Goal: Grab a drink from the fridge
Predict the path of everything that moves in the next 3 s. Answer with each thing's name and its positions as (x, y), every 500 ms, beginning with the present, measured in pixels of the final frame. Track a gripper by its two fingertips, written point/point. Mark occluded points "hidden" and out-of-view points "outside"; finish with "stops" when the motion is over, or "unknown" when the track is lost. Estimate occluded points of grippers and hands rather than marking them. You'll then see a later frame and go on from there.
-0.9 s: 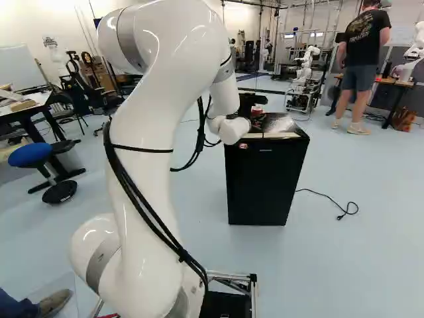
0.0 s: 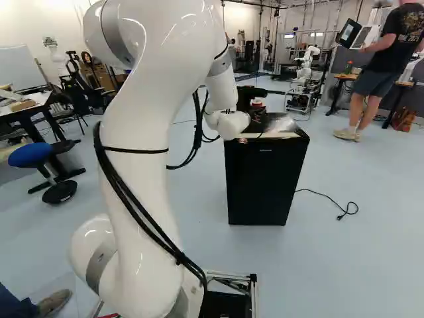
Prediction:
red soda can: (256, 110) (250, 112) (238, 117) (224, 123) (209, 135) (200, 145) (195, 154)
black robot gripper: (251, 109)/(264, 111) (246, 110)/(258, 112) (234, 115)/(247, 117) (219, 122)/(233, 123) (204, 133)/(218, 135) (195, 143)/(210, 145) (189, 152)/(205, 153)

